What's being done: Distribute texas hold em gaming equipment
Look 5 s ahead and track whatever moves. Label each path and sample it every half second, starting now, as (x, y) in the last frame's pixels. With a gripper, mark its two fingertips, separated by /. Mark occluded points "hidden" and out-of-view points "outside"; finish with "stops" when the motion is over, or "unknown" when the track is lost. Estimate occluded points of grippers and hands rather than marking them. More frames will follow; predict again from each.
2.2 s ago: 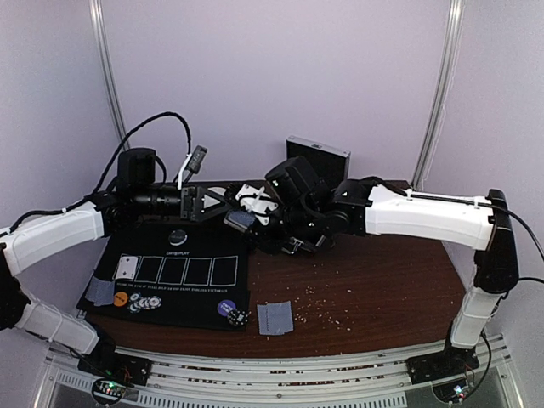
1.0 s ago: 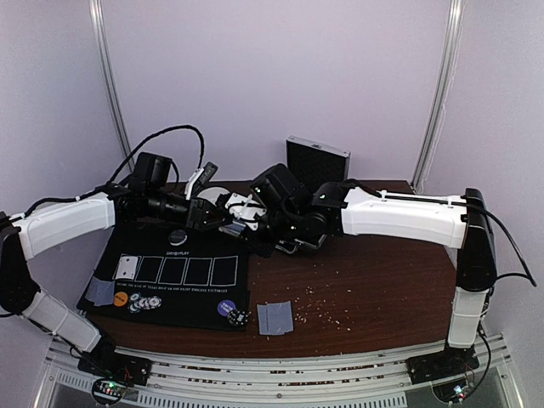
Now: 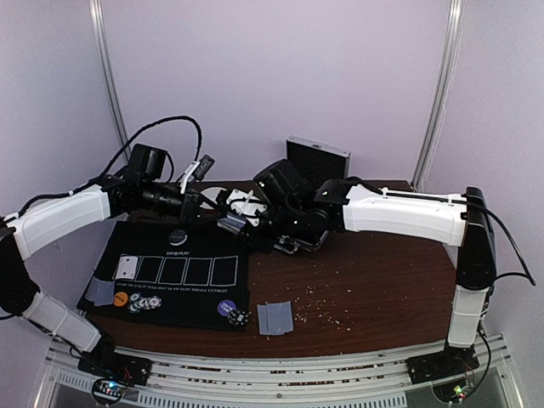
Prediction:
deck of blue-backed cards: (232, 224) (234, 223) (237, 222) (251, 218) (265, 214) (273, 213) (278, 205) (282, 206) (281, 205) (279, 204) (271, 198)
blue-backed playing card: (232, 222) (232, 220) (231, 216) (204, 194) hidden hidden (151, 264) stops
blue-backed playing card: hidden hidden hidden (252, 216) (265, 213) (273, 211) (278, 203) (282, 204) (281, 204) (279, 202) (271, 196)
left gripper: (227, 212)/(226, 215) (225, 209)/(224, 211) (220, 203)/(220, 206) (192, 187)/(191, 189) (163, 232)/(160, 235) (147, 256)/(145, 259) (144, 271)/(142, 275) (145, 276)/(143, 280) (151, 252)/(147, 256) (167, 181)/(160, 183) (239, 194)/(238, 197)
right gripper: (227, 213)/(235, 232) (228, 212)/(236, 231) (231, 212)/(239, 230) (244, 208)/(254, 227) (258, 204)/(266, 224) (267, 202)/(274, 222) (273, 194)/(280, 215) (276, 195)/(283, 215) (275, 194)/(282, 215) (273, 193)/(281, 214) (266, 187)/(273, 208)

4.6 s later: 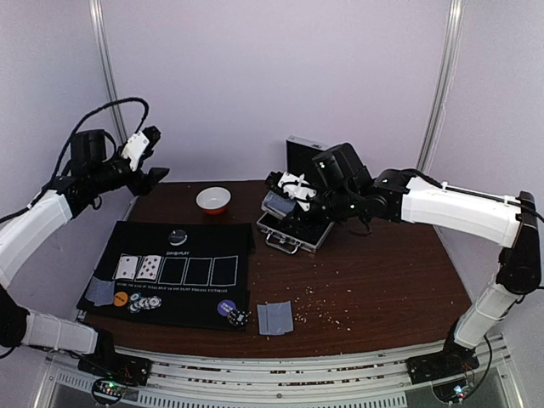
deck of blue-backed cards: (279, 204) (270, 196) (266, 201) (258, 205) (257, 203) (257, 204) (257, 205) stops
blue-backed playing card: (279, 202) (270, 195) (266, 199) (258, 203) (257, 201) (257, 202) (257, 202) (256, 203) (254, 200) stops
left gripper: (169, 170)/(162, 172) (252, 199)/(252, 202) (256, 185)/(256, 188) (254, 185)/(254, 189) (253, 188)/(253, 195) (253, 194)/(252, 198) (250, 197)/(250, 200) (248, 191)/(247, 194) (244, 188)/(243, 191) stops
right gripper: (273, 193)/(280, 213) (264, 185)/(271, 207) (260, 190)/(267, 211) (253, 193)/(260, 215) (252, 191)/(258, 213) (252, 193)/(259, 214) stops

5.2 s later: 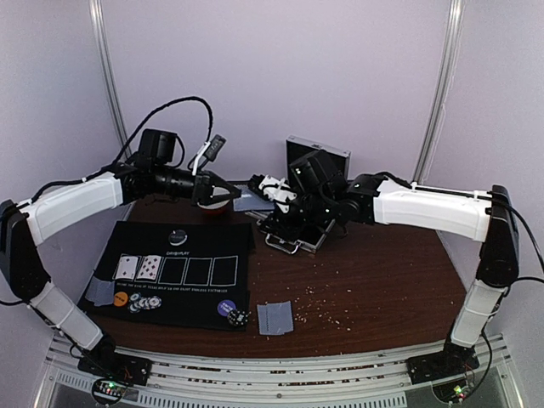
deck of blue-backed cards: (260, 208) (279, 200) (283, 200) (284, 201) (285, 201) stops
blue-backed playing card: (252, 198) (203, 182) (181, 235) hidden hidden hidden hidden hidden hidden hidden hidden
left gripper: (241, 192)/(241, 196) (193, 180)/(192, 183) (171, 248)/(169, 251) (168, 274)/(165, 277) (169, 285)/(167, 288) (171, 282)/(168, 285) (171, 280)/(168, 283) (171, 277)/(168, 280) (171, 276)/(168, 280) (170, 276)/(167, 279) (167, 278)/(163, 282)
right gripper: (254, 196)/(262, 218) (274, 189)/(280, 210) (277, 189)/(284, 210) (279, 190)/(285, 211) (280, 190)/(287, 212) stops

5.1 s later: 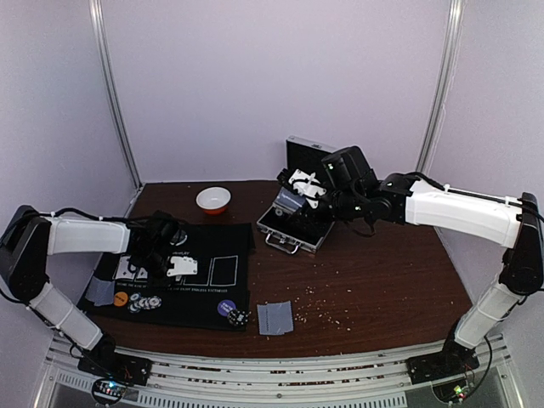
deck of blue-backed cards: (289, 201) (291, 203) (292, 203) (291, 198) (279, 193) (262, 202) (257, 205) (257, 205) (258, 205) (261, 203) (265, 202)
blue-backed playing card: (289, 200) (291, 202) (292, 202) (291, 196) (279, 192) (262, 201) (257, 203) (255, 202) (250, 192) (226, 193) (185, 230)
left gripper: (165, 280)/(161, 284) (169, 277)/(164, 281) (170, 274)/(165, 277) (204, 211)/(199, 215) (245, 172)/(245, 177) (263, 193)/(262, 200) (259, 194)/(258, 197) (253, 191)/(252, 194) (242, 182)/(242, 185) (214, 187)/(214, 191) (175, 231)/(175, 235)
right gripper: (284, 190)/(291, 212) (286, 192)/(293, 214) (288, 192)/(294, 214) (286, 187)/(292, 208) (274, 182)/(281, 203) (256, 191)/(263, 212) (252, 194)/(259, 214) (252, 194)/(259, 214) (252, 194)/(260, 215) (255, 192)/(263, 213) (260, 191)/(267, 211)

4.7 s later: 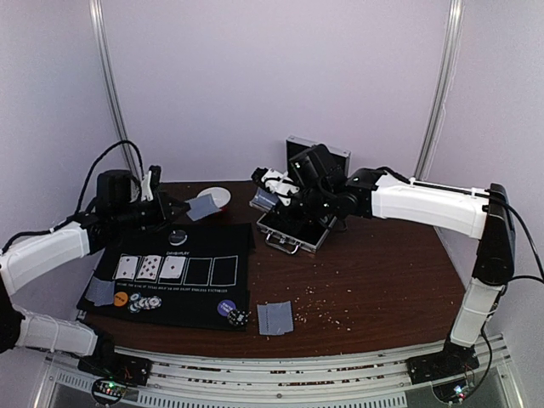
deck of blue-backed cards: (264, 201) (266, 202) (268, 200) (268, 200) (269, 200) (271, 201) (269, 204) (266, 209) (263, 214) (259, 217) (256, 218)
blue-backed playing card: (201, 207) (181, 246) (194, 267) (194, 271) stops
blue-backed playing card: (264, 199) (266, 200) (268, 198) (268, 198) (269, 198) (271, 199) (269, 202) (266, 207) (263, 212) (259, 215) (256, 217)
left gripper: (190, 205)/(190, 208) (172, 248)/(172, 252) (184, 268)/(184, 272) (184, 266)/(183, 273) (189, 257)/(186, 264) (192, 264)/(189, 269) (204, 249)/(202, 254) (223, 222)/(222, 226) (243, 195)/(242, 199) (253, 195)/(252, 200) (257, 210)/(256, 216)
right gripper: (258, 190)/(266, 210) (261, 191)/(267, 211) (263, 189)/(269, 209) (263, 189)/(269, 209) (264, 189)/(271, 209) (266, 190)/(273, 210) (264, 192)/(271, 213) (261, 198)/(268, 219) (257, 203)/(265, 224) (253, 206)/(262, 227) (250, 207)/(259, 228)

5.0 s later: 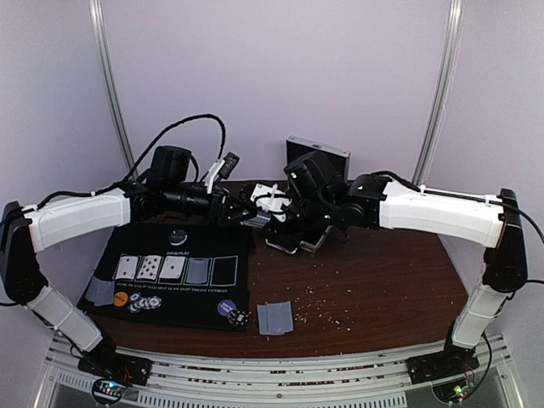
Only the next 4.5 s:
deck of blue-backed cards: (256, 218) (256, 218) (256, 218) (261, 214) (270, 207) (274, 204) (277, 201) (278, 201) (280, 201) (282, 206)
blue-backed playing card: (256, 217) (255, 216) (254, 215) (241, 209) (222, 198) (210, 240) (214, 259) (219, 266) (223, 270) (224, 271)
left gripper: (258, 210)/(256, 216) (253, 210)/(252, 214) (248, 208)/(247, 211) (232, 204)/(232, 207) (209, 198)/(209, 202) (200, 243)/(200, 246) (206, 262)/(205, 265) (213, 269)/(211, 273) (222, 276)/(217, 281) (214, 256)/(209, 261)
right gripper: (250, 207)/(259, 228) (250, 207)/(259, 227) (250, 207)/(259, 227) (255, 203)/(264, 223) (265, 196)/(272, 217) (269, 193)/(276, 213) (272, 190)/(279, 211) (273, 190)/(280, 211) (274, 190)/(281, 211) (276, 195)/(284, 216)

